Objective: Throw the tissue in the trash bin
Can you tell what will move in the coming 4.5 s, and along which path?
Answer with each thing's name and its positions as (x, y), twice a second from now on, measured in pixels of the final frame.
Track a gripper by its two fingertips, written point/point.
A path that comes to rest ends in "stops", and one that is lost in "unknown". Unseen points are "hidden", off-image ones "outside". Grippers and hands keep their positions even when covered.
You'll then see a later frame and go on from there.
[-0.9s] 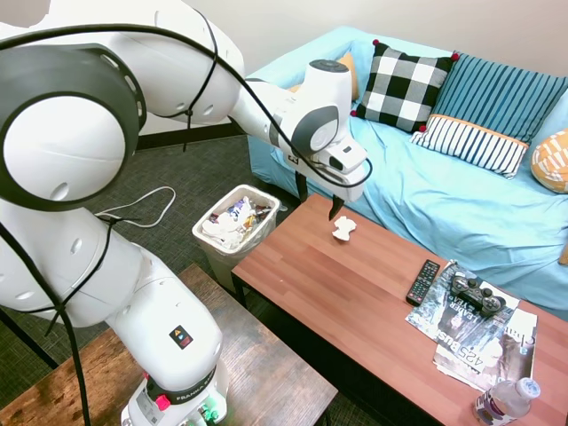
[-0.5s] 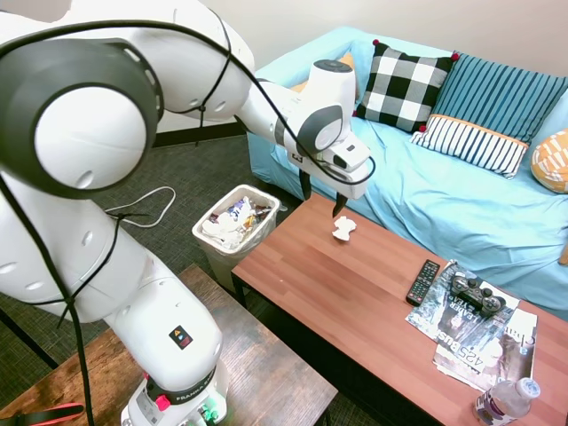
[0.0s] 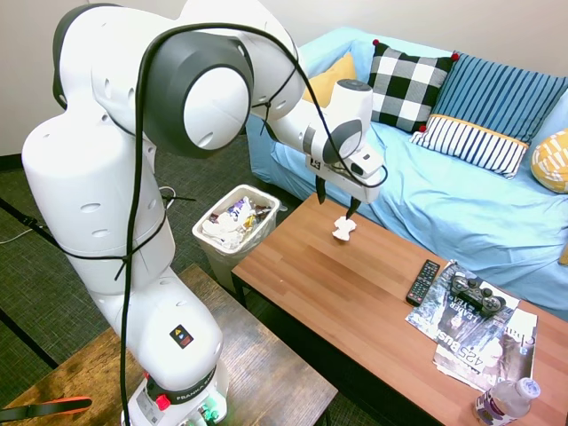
crumpled white tissue: (343, 228) (343, 228) (343, 228) (343, 228) (343, 228) (345, 230) (345, 226) (306, 210) (273, 204) (257, 206)
gripper: (347, 215)/(324, 200) (345, 221)/(323, 207) (355, 227)/(336, 216) (355, 232)/(336, 221) (352, 232)/(338, 223) (347, 231)/(341, 226) (346, 218)/(345, 218) (301, 198)/(301, 198) (270, 202)/(270, 202) (243, 204)/(243, 204)

